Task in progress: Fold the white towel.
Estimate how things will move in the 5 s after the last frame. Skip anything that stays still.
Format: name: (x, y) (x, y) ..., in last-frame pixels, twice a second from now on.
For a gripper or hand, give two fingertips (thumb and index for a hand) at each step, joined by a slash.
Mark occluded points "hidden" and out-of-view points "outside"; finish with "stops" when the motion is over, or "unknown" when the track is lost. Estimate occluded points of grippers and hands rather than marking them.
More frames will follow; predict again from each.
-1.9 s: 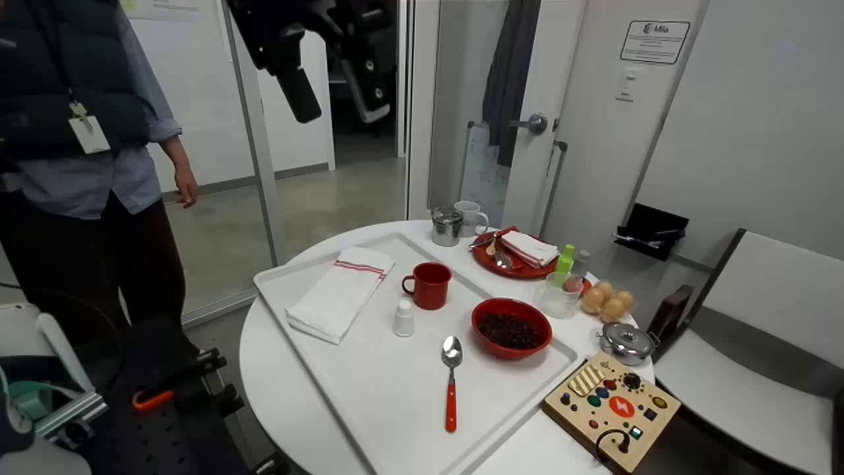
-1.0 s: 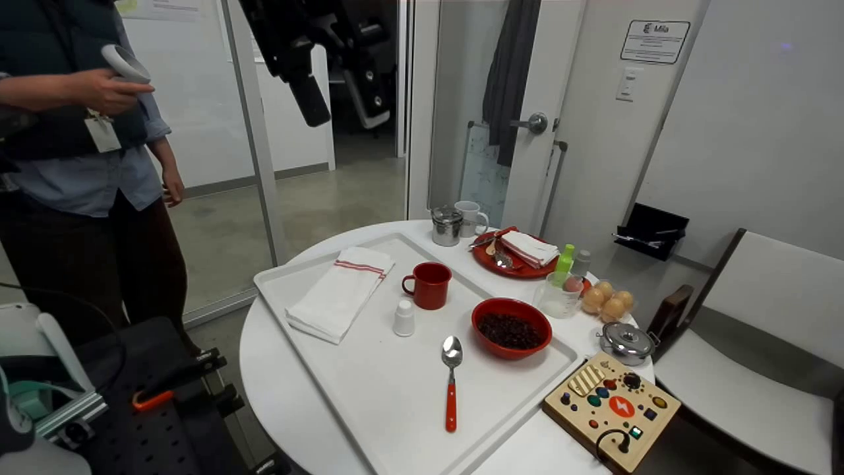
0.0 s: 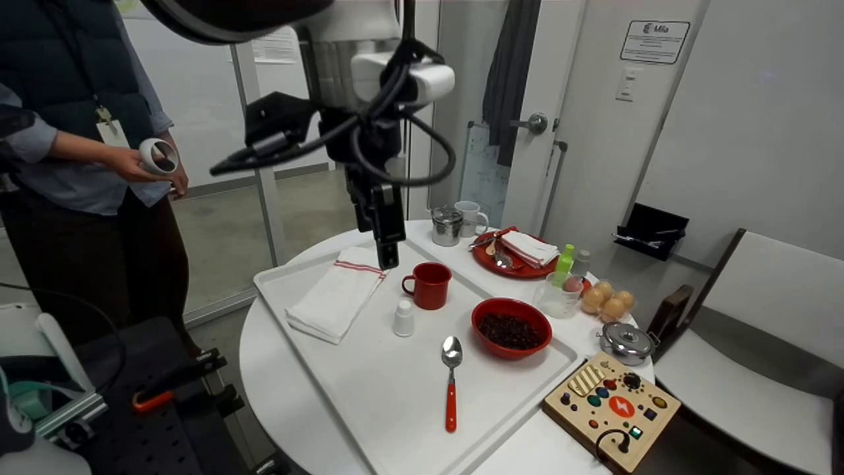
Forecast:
human hand on the left: (148, 156)/(171, 178) (134, 150)/(158, 167) (74, 75)/(116, 91) (100, 107)/(132, 123) (96, 124)/(122, 143) (91, 139)/(110, 161) (76, 148)/(91, 171) (65, 155)/(78, 178) (63, 157)/(73, 182) (63, 153)/(69, 178) (70, 128)/(81, 151)
gripper: (390, 269)/(369, 234) (371, 295)/(360, 257) (364, 304)/(351, 269) (355, 300)/(346, 265) (343, 290)/(339, 258) (330, 311)/(335, 280) (311, 317)/(323, 287) (306, 321)/(322, 290) (308, 328)/(324, 297) (313, 327)/(322, 312) (319, 318)/(320, 317)

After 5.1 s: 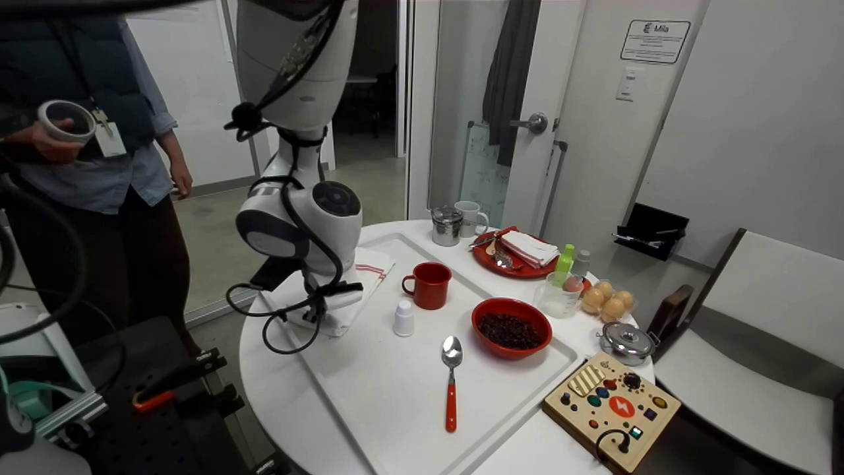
white towel with red stripes: (340, 290) (341, 287) (351, 281) (360, 276) (362, 271) (364, 264) (362, 261) (363, 257) (365, 257) (365, 263) (365, 268)
human hand on the left: (71, 124)/(83, 146) (107, 99)/(128, 118) (145, 111)/(167, 129) (171, 116)/(194, 133) (183, 114)/(203, 129) (190, 111)/(208, 126) (198, 112)/(215, 127) (205, 114)/(222, 130) (199, 106)/(217, 122) (175, 80)/(194, 96) (152, 55)/(170, 71)
gripper: (319, 317)/(320, 316) (321, 297)/(322, 295) (339, 275)/(339, 273) (363, 261)/(362, 260) (364, 254)/(363, 253) (369, 241)/(368, 239) (363, 237)/(362, 236) (367, 230)/(366, 229) (372, 233)/(368, 227) (379, 238)/(365, 220) (387, 234)/(369, 214)

